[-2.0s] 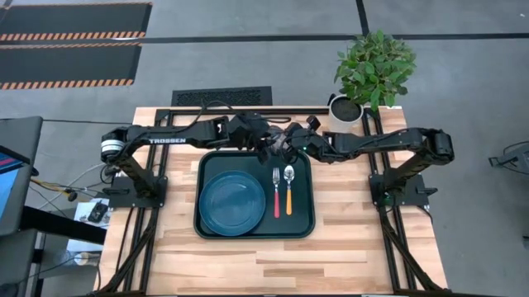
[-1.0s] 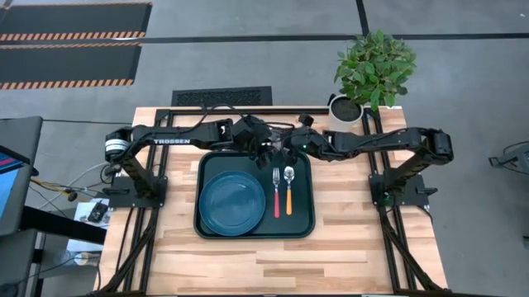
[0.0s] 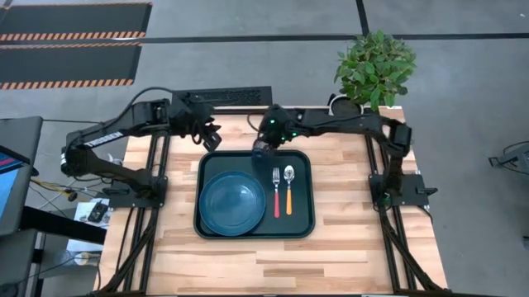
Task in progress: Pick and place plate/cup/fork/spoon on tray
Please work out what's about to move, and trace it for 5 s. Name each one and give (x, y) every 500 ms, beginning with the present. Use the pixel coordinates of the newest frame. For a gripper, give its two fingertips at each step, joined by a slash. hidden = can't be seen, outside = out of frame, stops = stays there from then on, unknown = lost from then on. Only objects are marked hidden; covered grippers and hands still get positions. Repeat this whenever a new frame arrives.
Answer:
translucent dark cup: (262, 153) (263, 158) (263, 160) (264, 160) (264, 160) (264, 160) (261, 158) (244, 151) (226, 143) (214, 152) (213, 158)
robot's left gripper: (215, 121)/(220, 127) (215, 123)/(220, 130) (215, 125)/(220, 131) (216, 124)/(221, 130) (224, 127)/(230, 132) (247, 142)/(254, 148) (256, 151)/(262, 155) (260, 147)/(260, 147) (220, 133)/(220, 133) (205, 143)/(205, 143) (204, 151)/(204, 151)
robot's right gripper: (262, 143)/(263, 142) (262, 150)/(262, 149) (261, 152)/(262, 150) (259, 153)/(261, 147) (278, 142)/(282, 133) (309, 139)/(314, 130) (316, 148)/(320, 138) (320, 148)/(324, 138) (324, 147)/(328, 139) (324, 152)/(328, 145) (323, 153)/(327, 145)

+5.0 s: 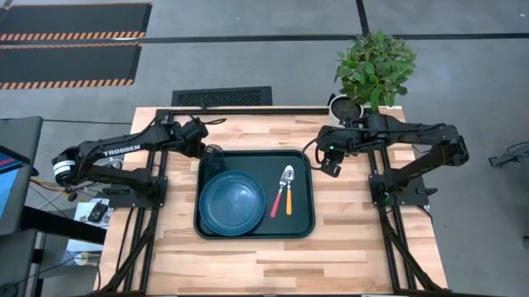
robot's left gripper: (204, 151)/(204, 151) (202, 149)/(207, 151) (196, 143)/(203, 146) (194, 143)/(201, 146) stops
robot's right gripper: (323, 153)/(327, 145) (324, 153)/(327, 145) (309, 165)/(312, 158) (291, 166)/(294, 161) (289, 175)/(292, 170) (283, 173)/(286, 167) (283, 177)/(286, 172) (285, 180)/(287, 175) (280, 180)/(282, 175) (286, 176)/(288, 170) (286, 168)/(289, 163)

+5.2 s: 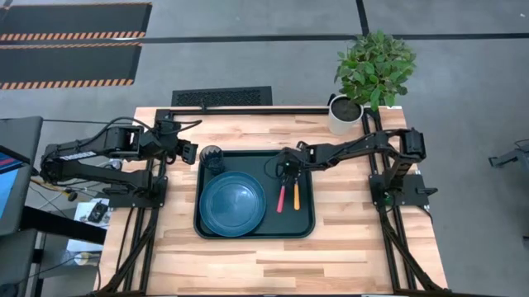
fork with red handle: (283, 188) (285, 189) (293, 193) (292, 193) (290, 195) (289, 197) (288, 199) stops
robot's right gripper: (283, 169)/(286, 164) (281, 183)/(284, 178) (280, 185)/(283, 180) (292, 183)/(294, 179) (292, 187)/(294, 183) (289, 193)/(291, 189) (289, 207)/(291, 203) (285, 208)/(287, 204) (289, 201)/(291, 197) (301, 194)/(303, 189) (300, 200)/(302, 196)

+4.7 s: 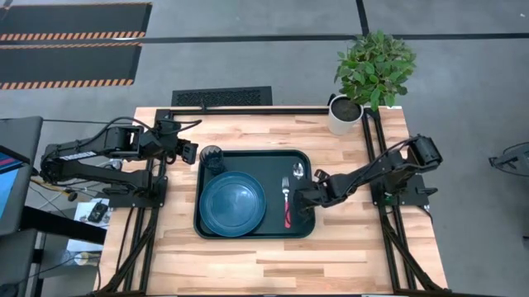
spoon with orange handle: (300, 187) (299, 191) (299, 191) (299, 191) (299, 191) (299, 191) (299, 193) (298, 197) (298, 197) stops
robot's right gripper: (301, 196)/(303, 192) (300, 203)/(302, 199) (297, 206)/(300, 202) (298, 204)/(301, 199) (298, 204)/(300, 199) (297, 203)/(300, 198) (297, 203)/(300, 199) (297, 209)/(299, 205) stops

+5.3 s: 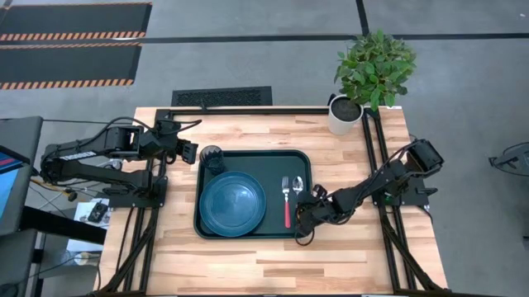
robot's left gripper: (191, 142)/(198, 145) (199, 143)/(205, 146) (192, 129)/(197, 134) (194, 159)/(195, 165) (199, 175)/(197, 181) (203, 180)/(202, 186) stops
robot's right gripper: (295, 212)/(298, 208) (292, 206)/(293, 200) (326, 174)/(326, 168) (345, 163)/(344, 159) (334, 170)/(334, 166) stops

